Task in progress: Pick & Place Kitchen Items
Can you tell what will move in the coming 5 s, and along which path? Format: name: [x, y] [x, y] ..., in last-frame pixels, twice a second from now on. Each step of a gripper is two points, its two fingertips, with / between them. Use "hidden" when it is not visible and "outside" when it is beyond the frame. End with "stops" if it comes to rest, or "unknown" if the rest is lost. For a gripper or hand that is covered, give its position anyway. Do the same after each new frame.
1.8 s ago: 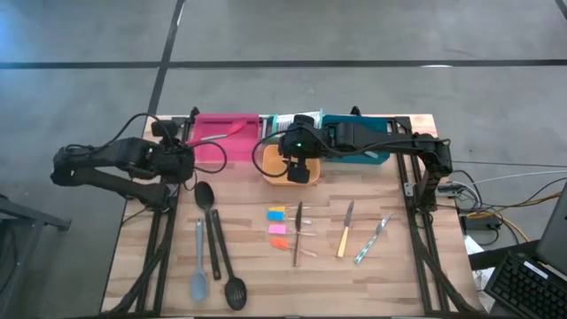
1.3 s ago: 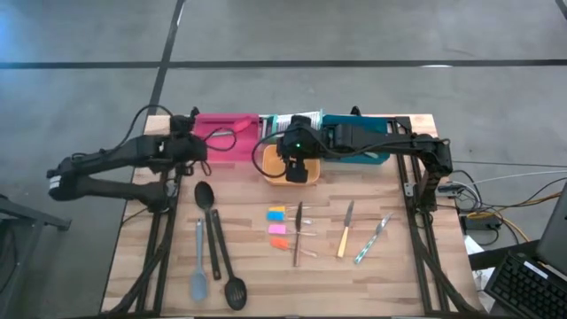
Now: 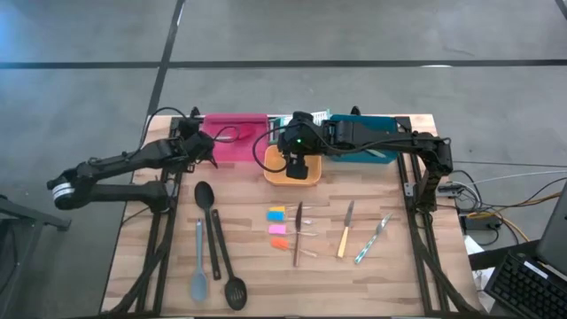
robot's left gripper: [194, 133]/[193, 144] [207, 128]/[209, 140] [187, 123]/[197, 132] [171, 149]/[178, 159] [213, 163]/[218, 173] [245, 177]/[247, 190] [254, 182]/[255, 196] stops
robot's right gripper: [283, 155]/[285, 136] [282, 156]/[285, 136] [283, 155]/[285, 137] [284, 154]/[286, 140] [291, 158]/[293, 145] [310, 184]/[311, 169] [322, 220]/[321, 204] [321, 231]/[314, 220] [309, 239]/[301, 228] [305, 245]/[297, 237] [301, 247]/[294, 240]

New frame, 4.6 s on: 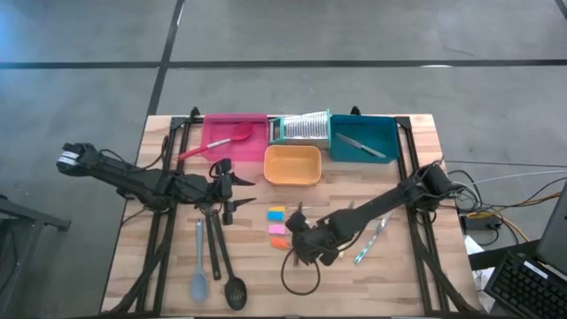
copper knife: [298, 233] [298, 233] [298, 233] [298, 233] [298, 233] [298, 233] [297, 234] [298, 232] [299, 230] [299, 228] [320, 195]
robot's right gripper: [304, 246]/[296, 238] [299, 248]/[291, 241] [299, 245]/[292, 239] [297, 244]/[292, 240] [300, 242]/[293, 236] [300, 245]/[293, 239] [300, 248]/[295, 243] [299, 246]/[296, 243] [299, 245]/[298, 244] [299, 237]/[298, 236] [309, 209]/[309, 208]

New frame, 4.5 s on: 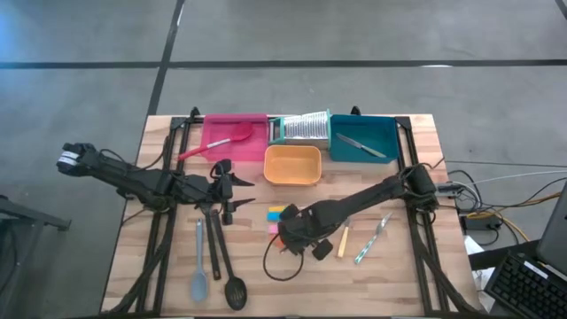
copper knife: [299, 228] [320, 195] [340, 162] [349, 128] [352, 115] [349, 113] [344, 135] [349, 173] [340, 180] stops
robot's left gripper: [254, 185]/[255, 199] [254, 185]/[255, 199] [255, 184]/[256, 198] [258, 179]/[259, 193] [251, 157]/[256, 171] [256, 143]/[260, 156] [259, 148]/[262, 162] [289, 166]/[289, 180] [319, 167]/[318, 181] [331, 169]/[329, 183] [334, 171]/[333, 182]
robot's right gripper: [299, 237]/[298, 236] [309, 209]/[309, 208] [331, 163]/[331, 162] [347, 124]/[347, 123] [348, 115]/[348, 114] [347, 111]/[347, 110] [331, 132]/[331, 131] [339, 174]/[339, 172] [335, 179]/[335, 178] stops

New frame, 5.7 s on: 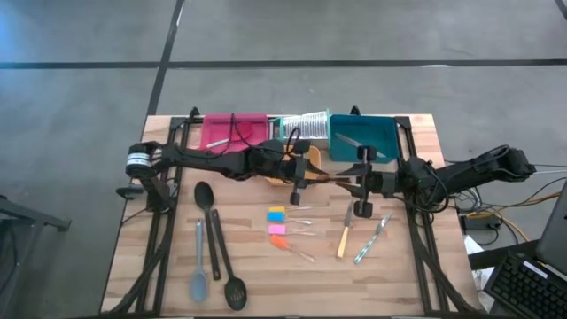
copper knife: [334, 179] [307, 170] [290, 178] [292, 179] [293, 178] [293, 177] [298, 179] [316, 169] [351, 147] [366, 140] [368, 144]
robot's left gripper: [327, 175]/[327, 180] [289, 164]/[288, 169] [267, 172]/[267, 176] [266, 174]/[265, 178] [265, 171]/[265, 176] [265, 172]/[265, 176] [267, 167]/[265, 180] [257, 146]/[257, 164] [264, 139]/[267, 157] stops
robot's right gripper: [335, 182]/[335, 175] [337, 179]/[338, 168] [325, 182]/[326, 169] [310, 191]/[310, 179] [304, 186]/[304, 173] [306, 182]/[306, 180] [306, 182]/[306, 180] [329, 176]/[329, 174] [364, 153]/[365, 151] [377, 147]/[379, 146] [377, 151]/[378, 149]

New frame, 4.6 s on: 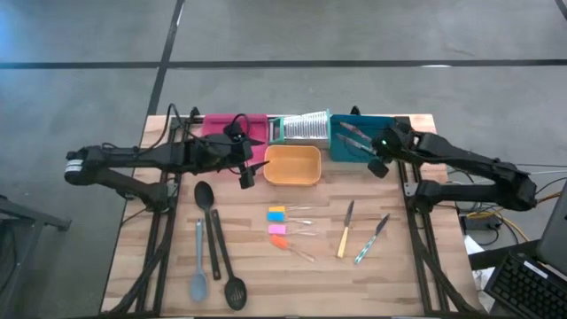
robot's left gripper: [264, 142]/[269, 160] [264, 143]/[269, 160] [264, 143]/[269, 160] [264, 143]/[269, 160] [264, 143]/[269, 160] [264, 143]/[269, 161] [264, 143]/[269, 161] [264, 143]/[269, 161] [266, 141]/[271, 159] [266, 148]/[271, 164] [269, 195]/[266, 212]
robot's right gripper: [379, 149]/[381, 147] [377, 149]/[377, 147] [376, 149]/[377, 147] [378, 156]/[378, 156] [377, 155]/[379, 151] [375, 141]/[380, 135] [353, 146]/[354, 142] [344, 173]/[344, 173] [345, 179]/[345, 179] [346, 174]/[346, 174] [346, 174]/[346, 174]

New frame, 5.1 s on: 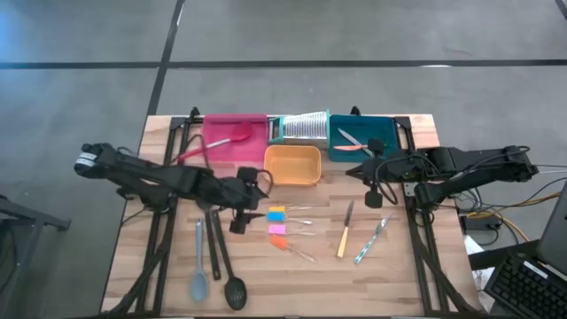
robot's left gripper: [269, 197]/[266, 214] [279, 208]/[272, 223] [279, 204]/[271, 217] [279, 206]/[270, 218] [282, 211]/[272, 221] [280, 212]/[270, 222] [277, 214]/[272, 218] [275, 215]/[275, 215] [278, 216]/[273, 221] [283, 210]/[275, 219] [282, 205]/[276, 215]

